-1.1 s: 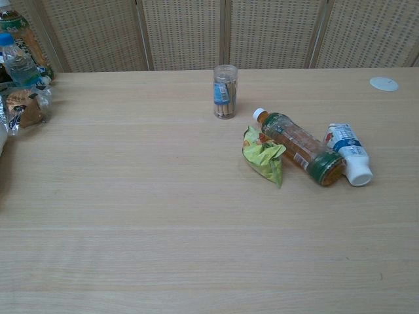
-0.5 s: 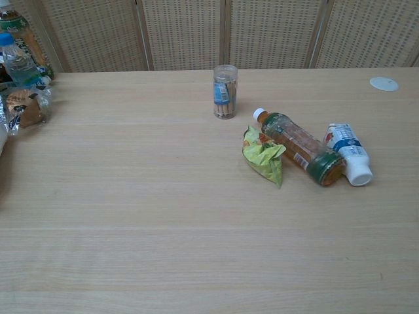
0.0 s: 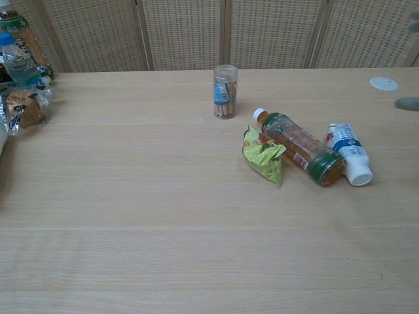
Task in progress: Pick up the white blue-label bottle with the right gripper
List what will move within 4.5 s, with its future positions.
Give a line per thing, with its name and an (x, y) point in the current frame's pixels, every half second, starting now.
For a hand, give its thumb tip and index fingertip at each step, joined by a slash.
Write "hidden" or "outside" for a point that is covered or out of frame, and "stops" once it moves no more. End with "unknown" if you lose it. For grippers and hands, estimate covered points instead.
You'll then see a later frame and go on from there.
white blue-label bottle: (348, 152) (348, 152) (348, 152) (353, 152) (372, 149) (377, 145) (377, 146) (377, 149) (380, 122) (383, 70)
right robot hand: (395, 103)/(410, 14) (340, 131)/(350, 66) (332, 139)/(340, 83) (335, 147)/(342, 96) (370, 152)/(377, 94) (386, 148)/(391, 90) (365, 153)/(366, 101) (362, 156)/(364, 124) (365, 131)/(369, 103) (368, 82)/(374, 52)

